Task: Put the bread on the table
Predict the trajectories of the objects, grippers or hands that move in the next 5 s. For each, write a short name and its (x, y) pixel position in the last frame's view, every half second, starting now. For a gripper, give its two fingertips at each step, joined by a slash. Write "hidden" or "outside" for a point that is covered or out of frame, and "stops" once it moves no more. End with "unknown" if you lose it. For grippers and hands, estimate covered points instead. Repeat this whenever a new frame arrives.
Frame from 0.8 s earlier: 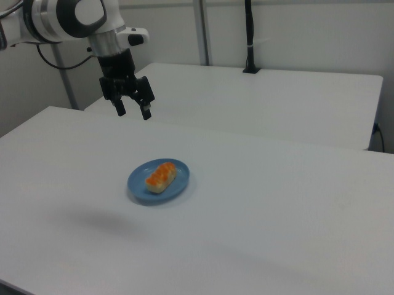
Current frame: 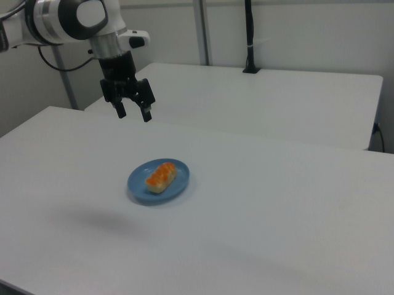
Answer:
orange-topped bread loaf: (161, 178) (161, 178) (161, 178) (160, 178) (158, 178) (141, 171) (122, 163) (109, 164) (98, 170) (94, 172) (94, 172)
gripper: (147, 121)/(124, 118) (156, 135)/(132, 132) (166, 157)/(143, 153) (171, 175)/(149, 171) (169, 183)/(152, 179) (160, 178)/(154, 177) (135, 166)/(129, 165) (105, 165)/(95, 164) (110, 162)/(91, 159) (128, 140)/(108, 137) (145, 124)/(122, 120)

